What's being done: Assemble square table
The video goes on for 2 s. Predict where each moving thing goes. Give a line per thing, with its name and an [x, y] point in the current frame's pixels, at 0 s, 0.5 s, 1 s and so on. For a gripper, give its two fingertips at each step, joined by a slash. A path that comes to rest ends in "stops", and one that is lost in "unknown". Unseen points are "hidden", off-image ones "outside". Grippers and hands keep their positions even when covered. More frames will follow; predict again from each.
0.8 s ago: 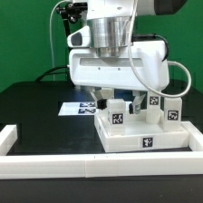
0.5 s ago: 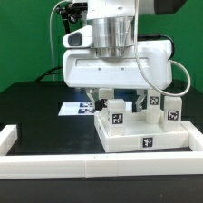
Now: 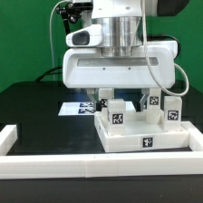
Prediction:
white square table with legs: [140, 124] [140, 124] [139, 125] [139, 126] [136, 127]
gripper: [101, 110]/[136, 111] [96, 111]/[130, 110] [105, 111]/[120, 110] [101, 110]/[116, 111] [94, 110]/[114, 112]

